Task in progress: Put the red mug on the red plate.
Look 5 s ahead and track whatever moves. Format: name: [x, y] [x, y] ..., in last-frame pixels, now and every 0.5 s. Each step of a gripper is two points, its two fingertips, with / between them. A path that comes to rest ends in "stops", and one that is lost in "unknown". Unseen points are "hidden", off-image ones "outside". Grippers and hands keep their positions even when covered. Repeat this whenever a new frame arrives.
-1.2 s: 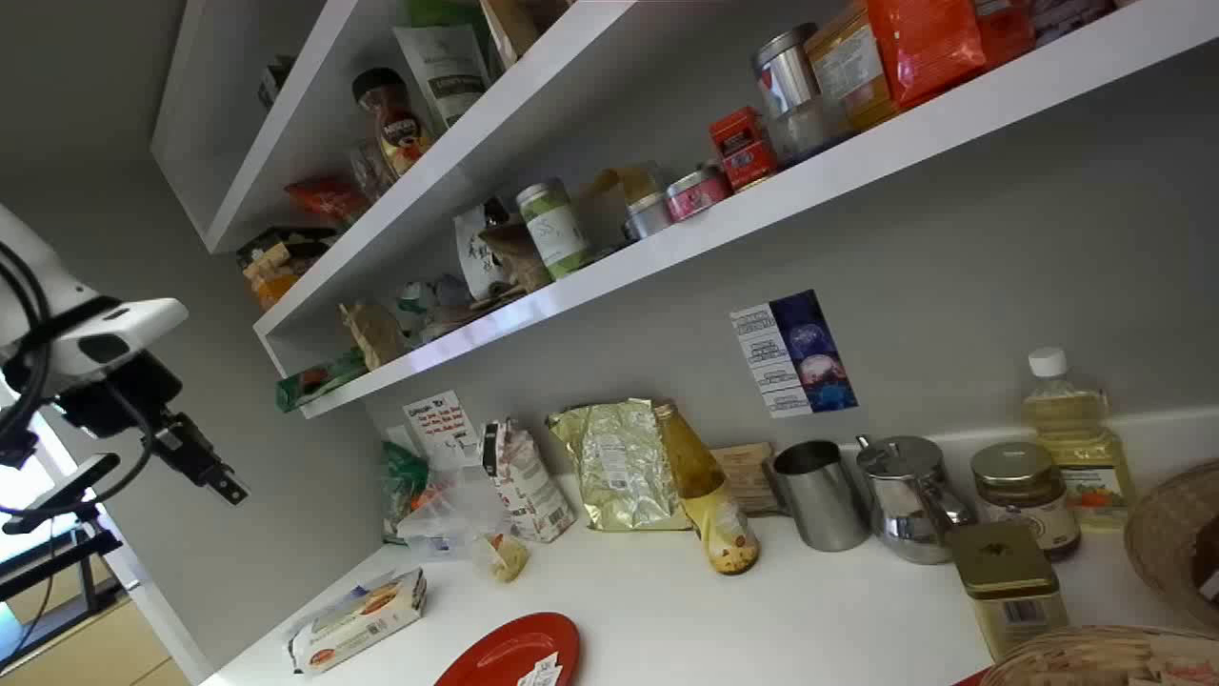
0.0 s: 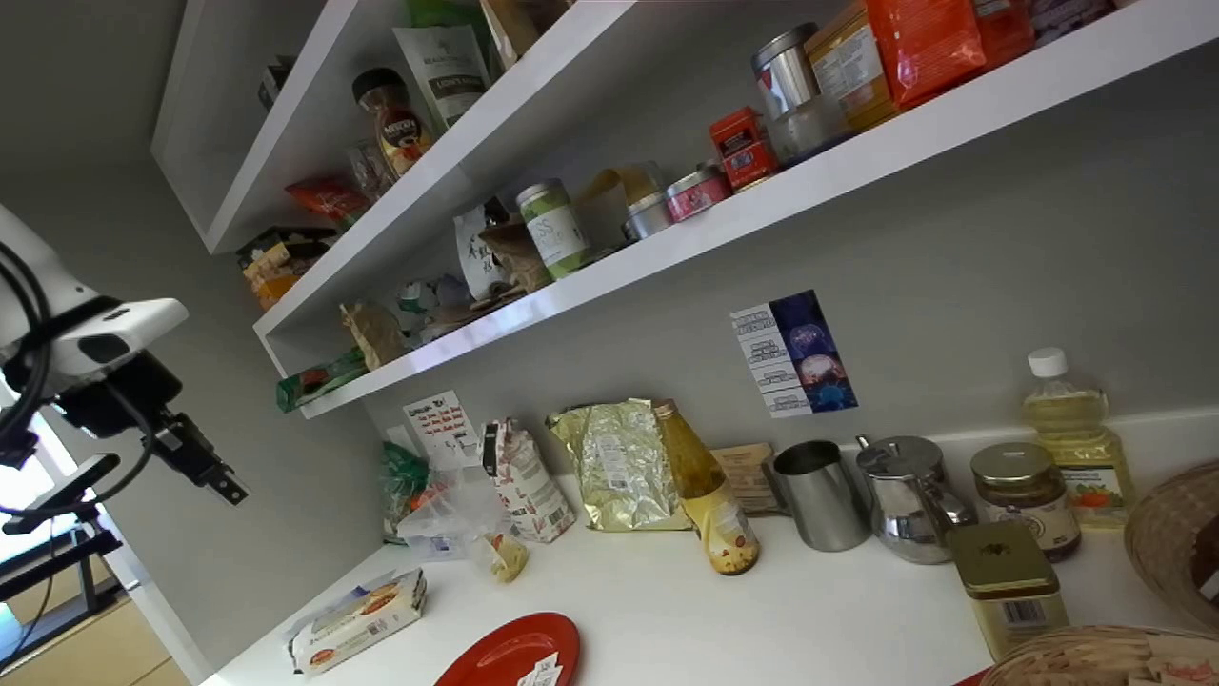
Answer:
gripper: [247, 501]/[231, 482] [247, 501]/[231, 482] [287, 503]/[290, 480] [300, 632]/[328, 579] outside/[366, 676] outside outside outside outside outside outside

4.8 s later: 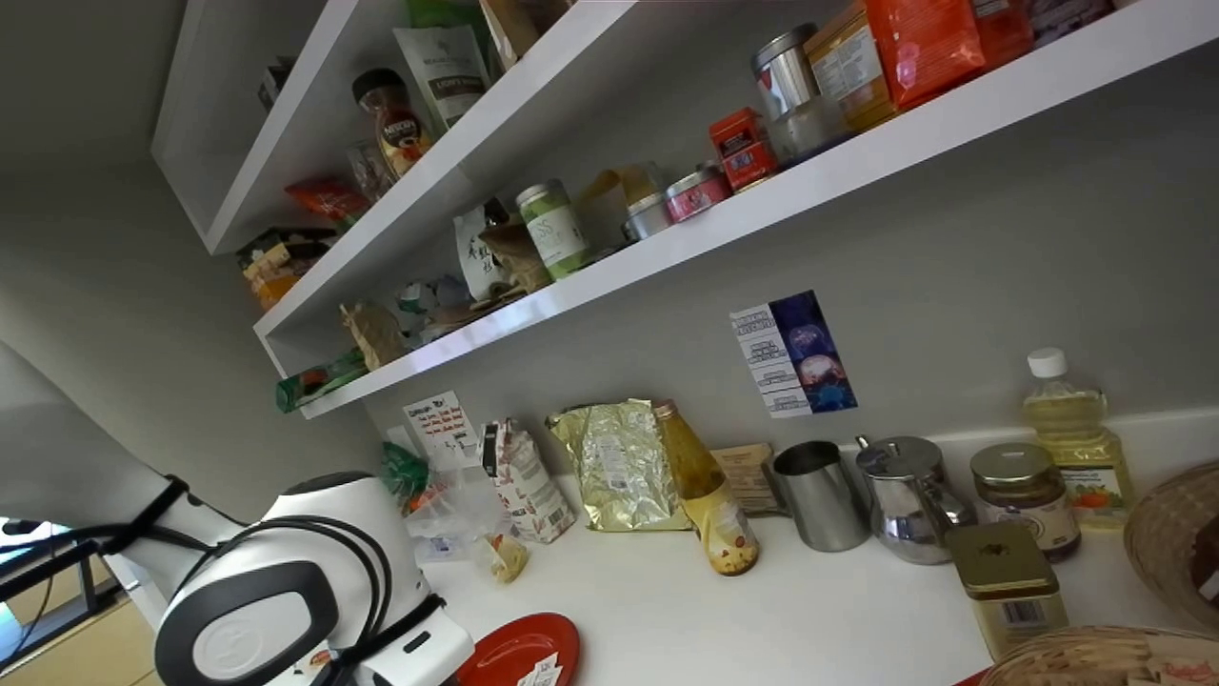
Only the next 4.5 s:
red mug: hidden hidden hidden hidden [421, 596] [428, 607] [440, 623] [451, 640] [461, 657] [467, 669]
gripper: outside outside outside [461, 611]/[460, 608] [421, 591]/[421, 589] [406, 607]/[406, 604] [436, 637]/[436, 633] [443, 656]/[443, 652] [448, 667]/[448, 663] outside/[449, 678]

